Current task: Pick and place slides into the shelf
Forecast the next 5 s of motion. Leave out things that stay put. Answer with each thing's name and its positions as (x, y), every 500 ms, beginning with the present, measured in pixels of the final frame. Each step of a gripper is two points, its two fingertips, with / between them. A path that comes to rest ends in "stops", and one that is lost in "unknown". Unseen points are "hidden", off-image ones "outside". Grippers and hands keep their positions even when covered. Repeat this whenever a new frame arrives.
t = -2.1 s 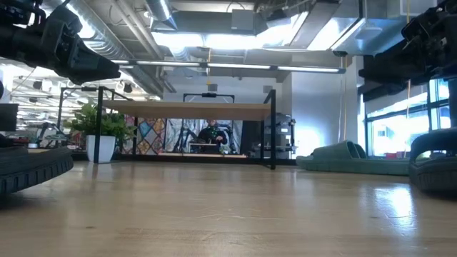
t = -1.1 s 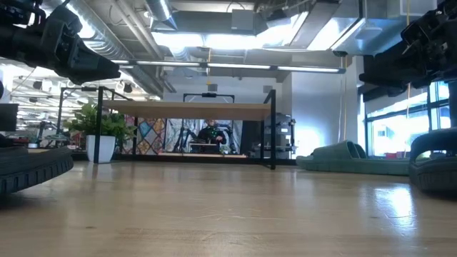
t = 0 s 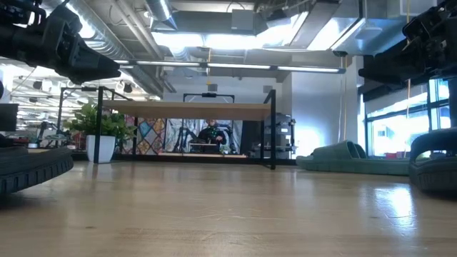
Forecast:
black slide sandal: (9, 153) (9, 153) (9, 153) (9, 153) (9, 153) (9, 153) (9, 153) (12, 153) (23, 150) (29, 149) (33, 148)
robot's left gripper: (120, 75)/(119, 68) (121, 71)/(119, 63) (120, 23)/(110, 9) outside (110, 20)/(88, 8) outside outside outside outside outside outside

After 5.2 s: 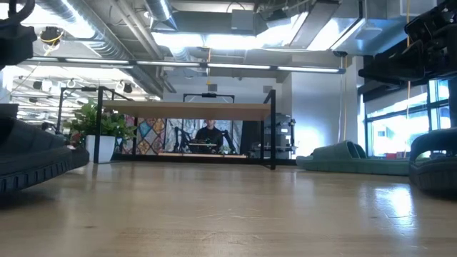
black slide sandal: (34, 148) (34, 148) (34, 148) (34, 148) (34, 148) (34, 148) (34, 147) (32, 144) (53, 100) (92, 34) (128, 46)
robot's left gripper: outside outside outside (11, 122)/outside (13, 132)/outside (13, 137)/outside (10, 141)/(4, 147) (11, 142)/(11, 143) (24, 93)/(24, 93) (120, 35)/(120, 35) (139, 46)/(139, 46)

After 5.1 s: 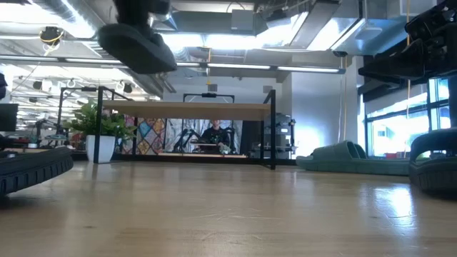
black slide sandal: (138, 49) (155, 62) (145, 87) (136, 92) stops
robot's left gripper: (147, 54)/(147, 54) (156, 67)/(156, 67) (150, 89)/(150, 89) (141, 97)/(141, 98) (141, 97)/(141, 99) (141, 94)/(143, 101) (141, 94)/(142, 102) (143, 89)/(144, 95) (134, 92)/(136, 97) (139, 68)/(141, 73) outside

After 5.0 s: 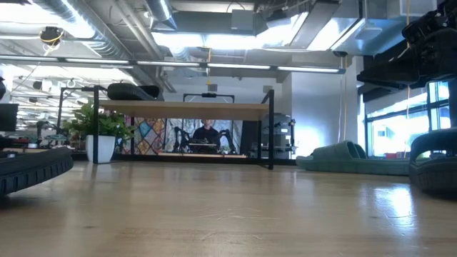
black slide sandal: (30, 170) (30, 170) (30, 170) (31, 171) (34, 175) (37, 177) (37, 176) (44, 150) (54, 109) (79, 67) (161, 28)
robot's left gripper: outside outside outside outside outside outside outside outside outside (110, 50)/(110, 50) (174, 25)/(174, 25)

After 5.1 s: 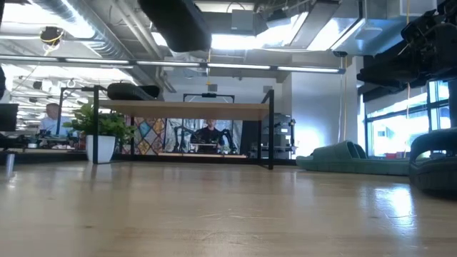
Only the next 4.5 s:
black slide sandal: (177, 20) (192, 51) (181, 84) (179, 86) (178, 87) (176, 89) (173, 93) stops
robot's left gripper: (177, 27)/(177, 27) (188, 60)/(188, 60) (180, 87)/(180, 87) (178, 89)/(178, 89) (176, 89)/(176, 89) (173, 91)/(173, 91) (171, 97)/(171, 97) (170, 96)/(171, 99) (170, 96)/(172, 102) (170, 94)/(172, 102)

